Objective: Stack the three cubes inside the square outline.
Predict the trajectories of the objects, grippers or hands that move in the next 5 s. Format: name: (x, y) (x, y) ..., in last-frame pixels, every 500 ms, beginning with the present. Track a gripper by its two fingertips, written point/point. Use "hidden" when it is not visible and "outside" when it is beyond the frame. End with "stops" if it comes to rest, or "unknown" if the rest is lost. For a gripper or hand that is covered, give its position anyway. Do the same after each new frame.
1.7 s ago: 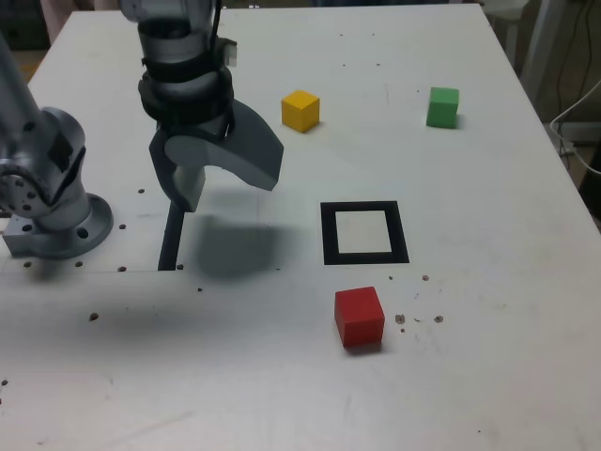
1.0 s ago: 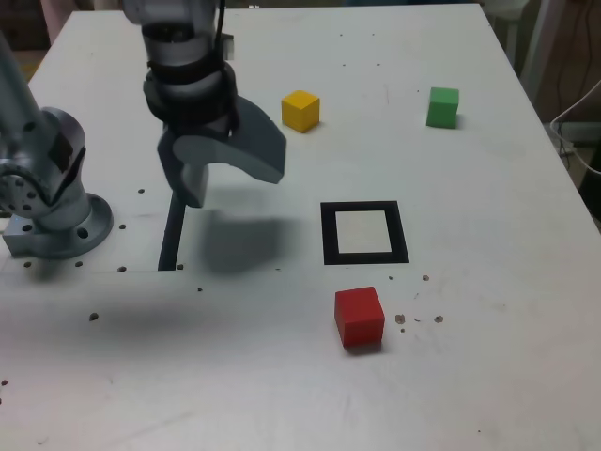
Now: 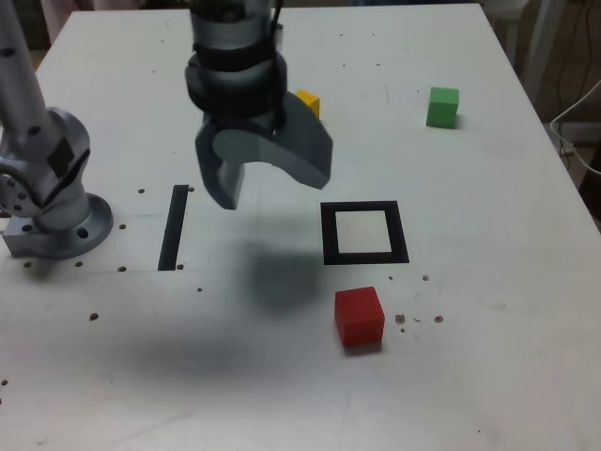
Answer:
red cube: (359, 318) (359, 318) (359, 318) (359, 318) (359, 318) (359, 318) (359, 318) (351, 314) (344, 311) (334, 281) (342, 237)
gripper: (325, 202)/(239, 194) (348, 221)/(257, 209) (379, 237)/(285, 225) (387, 283)/(293, 267) (394, 311)/(308, 298) (389, 322)/(309, 307) (394, 339)/(317, 321) (364, 330)/(323, 321) (351, 325)/(326, 320) (341, 305)/(325, 302) (345, 228)/(329, 226)

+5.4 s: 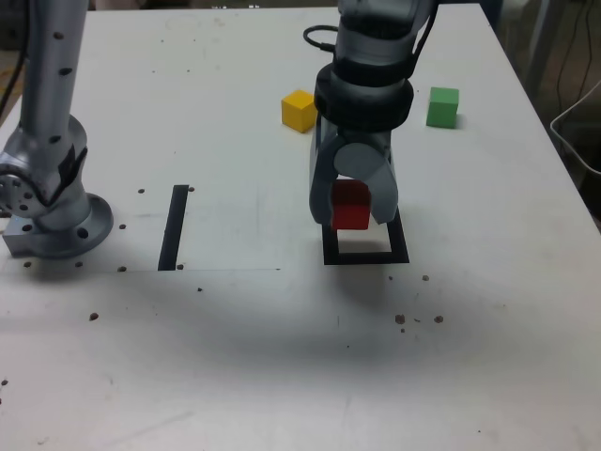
red cube: (350, 204) (354, 216) (362, 222) stops
gripper: (351, 217)/(335, 215) (351, 229)/(336, 227) (369, 234)/(351, 232) (411, 238)/(341, 228) (412, 243)/(334, 230) (413, 234)/(333, 224) (403, 200)/(318, 193) (375, 156)/(296, 154) (334, 115)/(266, 117) (331, 94)/(272, 102) (331, 104)/(283, 115)

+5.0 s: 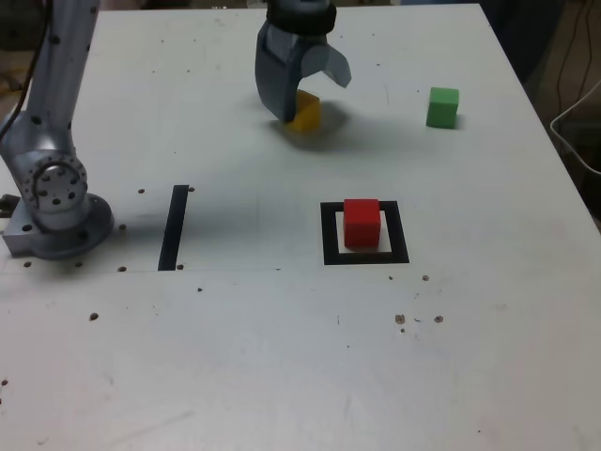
yellow cube: (300, 111) (300, 111) (301, 109) (307, 110) (321, 117) (339, 135) (353, 159) (352, 185) (359, 195) stops
gripper: (330, 106)/(283, 116) (313, 114)/(283, 120) (303, 118)/(285, 122) (297, 108)/(292, 109) (308, 111)/(303, 111) (333, 143)/(326, 143) (342, 166)/(334, 166) (343, 195)/(334, 194) (353, 203)/(343, 202) (361, 203)/(345, 201) (373, 207)/(343, 204)

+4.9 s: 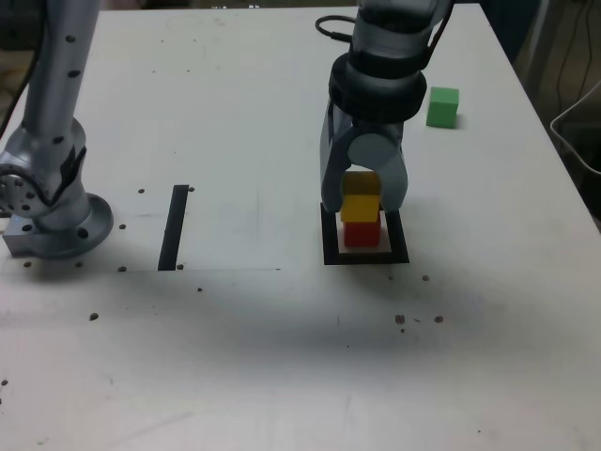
gripper: (367, 205)/(344, 203) (384, 208)/(344, 204) (422, 208)/(340, 199) (417, 204)/(335, 194) (409, 199)/(326, 187) (418, 141)/(339, 124) (455, 116)/(379, 101) (473, 104)/(400, 93) (468, 109)/(401, 96) (476, 117)/(415, 107) (480, 124)/(430, 117)

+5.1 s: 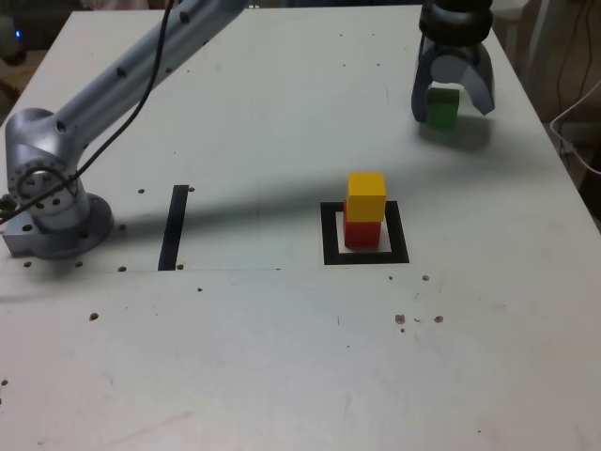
green cube: (442, 107) (445, 108) (447, 103) (441, 87) (421, 83) (400, 103) (378, 123) (363, 137) (357, 145) (356, 152) (362, 158)
gripper: (478, 123)/(431, 117) (460, 115)/(435, 112) (454, 115)/(441, 114) (454, 86)/(441, 84) (400, 94)/(386, 91) (358, 101)/(342, 100) (376, 135)/(359, 135) (367, 146)/(351, 145) (354, 153)/(337, 152) (362, 158)/(346, 156) (370, 168)/(351, 166)

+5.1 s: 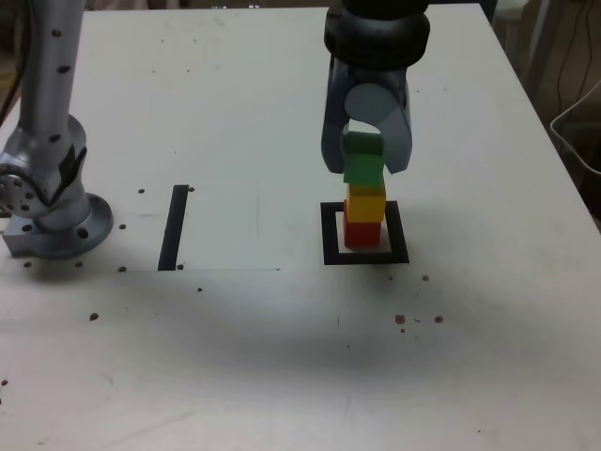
green cube: (363, 159) (366, 163) (370, 169) stops
gripper: (371, 166)/(352, 164) (379, 171)/(354, 169) (411, 182)/(353, 174) (420, 185)/(335, 170) (422, 183)/(335, 168) (424, 172)/(335, 161) (377, 143)/(285, 133) (302, 157)/(215, 145) (261, 194)/(177, 180) (237, 208)/(154, 191) (227, 220)/(145, 202)

